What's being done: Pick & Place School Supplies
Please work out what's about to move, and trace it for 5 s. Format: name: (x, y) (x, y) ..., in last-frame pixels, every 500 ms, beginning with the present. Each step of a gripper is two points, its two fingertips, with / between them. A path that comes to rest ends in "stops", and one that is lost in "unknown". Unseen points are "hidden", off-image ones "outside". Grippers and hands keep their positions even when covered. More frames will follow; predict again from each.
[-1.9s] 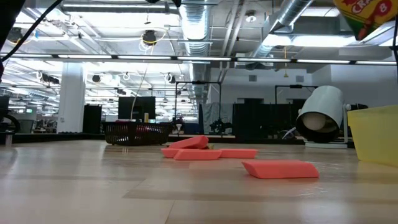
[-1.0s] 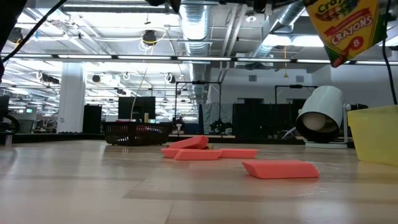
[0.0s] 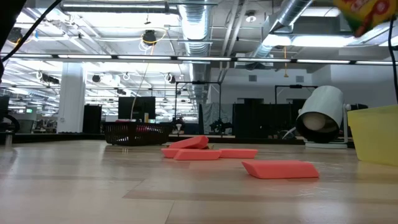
robot's left gripper: outside outside outside outside outside outside (257, 102)/(261, 105) (175, 97)/(174, 101) (162, 126)/(157, 135) (163, 140)/(159, 151) (170, 138)/(165, 148)
robot's right gripper: outside outside outside outside outside outside outside (343, 81)/(329, 83) (332, 80)/(318, 83) stops

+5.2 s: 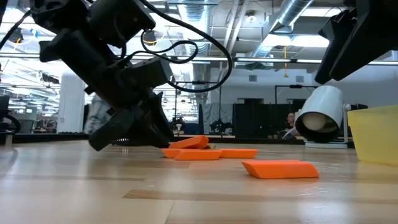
yellow Crayola crayon box: (192, 148) (193, 148) (194, 148) (199, 142) (224, 112) (256, 72) (276, 41) (284, 28) (291, 13) (327, 25) (379, 46)
pink eraser: (189, 144) (192, 144) (195, 144) stops
robot's left gripper: (173, 136)/(169, 147) (180, 136)/(176, 146) (192, 158)/(191, 165) (195, 149)/(195, 149) (223, 77)/(223, 77) (250, 33)/(250, 33) (262, 1)/(262, 1) outside outside outside (255, 22)/(257, 22)
robot's right gripper: (332, 79)/(318, 83) (331, 78)/(318, 82) (331, 74)/(318, 80) (331, 73)/(318, 79) (312, 39)/(304, 47) (324, 1)/(315, 15) (314, 14)/(307, 25) (307, 14)/(301, 25) (292, 20)/(289, 27) (298, 34)/(298, 35) outside

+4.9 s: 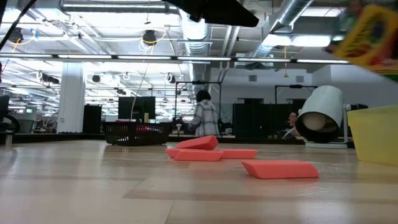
yellow Crayola crayon box: (374, 42) (396, 60) hidden hidden hidden hidden hidden hidden hidden hidden hidden
pink eraser: (198, 144) (198, 144) (198, 144) (198, 144) (198, 144) (198, 144) (198, 144) (198, 144) (198, 146) (200, 124) (164, 83)
robot's left gripper: (255, 21)/(257, 22) (257, 19)/(259, 19) (256, 23)/(258, 22) (225, 81)/(226, 80) (205, 106)/(204, 108) (193, 121)/(187, 126) (195, 125)/(188, 130) (215, 140)/(212, 148) (208, 151)/(208, 153) (212, 132)/(211, 133) (190, 70)/(189, 70)
robot's right gripper: (393, 58)/(392, 58) outside outside outside (329, 15)/(321, 31) (327, 13)/(318, 30) (328, 10)/(319, 29) (331, 3)/(320, 24) (331, 2)/(321, 23) (331, 2)/(321, 22) (335, 0)/(323, 21)

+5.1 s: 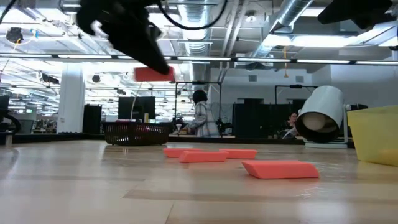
robot's left gripper: (168, 73)/(167, 73) (81, 77)/(79, 76) outside outside outside outside outside (60, 39)/(44, 26) (143, 113)/(143, 112) (206, 90)/(206, 89) (199, 112)/(199, 112)
robot's right gripper: (334, 0)/(322, 20) outside/(319, 12) outside/(318, 12) outside/(317, 13) outside/(319, 14) outside/(320, 14) outside/(311, 19) (322, 0)/(311, 20) (308, 11)/(300, 27) (307, 15)/(296, 29) (297, 24)/(288, 37)

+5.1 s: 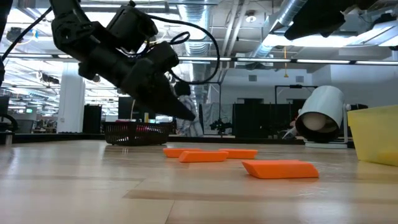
robot's left gripper: (194, 119)/(194, 119) (184, 131)/(184, 131) (185, 147)/(185, 147) (185, 138)/(184, 138) (182, 139)/(182, 139) (180, 152)/(180, 152) (178, 158)/(178, 158) (181, 157)/(181, 157) (187, 133)/(186, 133) (178, 126)/(178, 121) (179, 123)/(181, 117)
robot's right gripper: (295, 25)/(287, 37) (295, 24)/(287, 37) (295, 24)/(287, 37) (298, 23)/(289, 37) (298, 23)/(289, 37) (298, 23)/(289, 37) (301, 22)/(291, 37) (304, 22)/(294, 37) stops

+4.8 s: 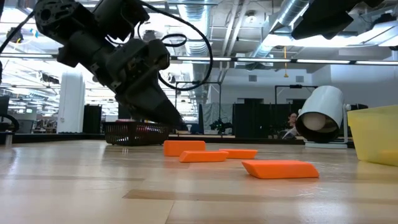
pink eraser: (184, 148) (184, 148) (184, 148) (184, 141) (169, 107) (104, 67) hidden hidden hidden hidden hidden
robot's left gripper: (178, 126)/(178, 120) (178, 138)/(181, 133) (182, 152)/(185, 149) (182, 161)/(182, 160) (182, 107)/(181, 106) (84, 65)/(82, 63) outside outside outside outside (110, 19)/(101, 11)
robot's right gripper: (305, 21)/(295, 37) (305, 21)/(295, 37) (311, 20)/(298, 36) (310, 20)/(298, 37) (311, 20)/(298, 37) (311, 20)/(298, 37) (307, 21)/(296, 39) (298, 21)/(293, 40) outside/(282, 18) outside/(253, 11) (223, 98)/(224, 99)

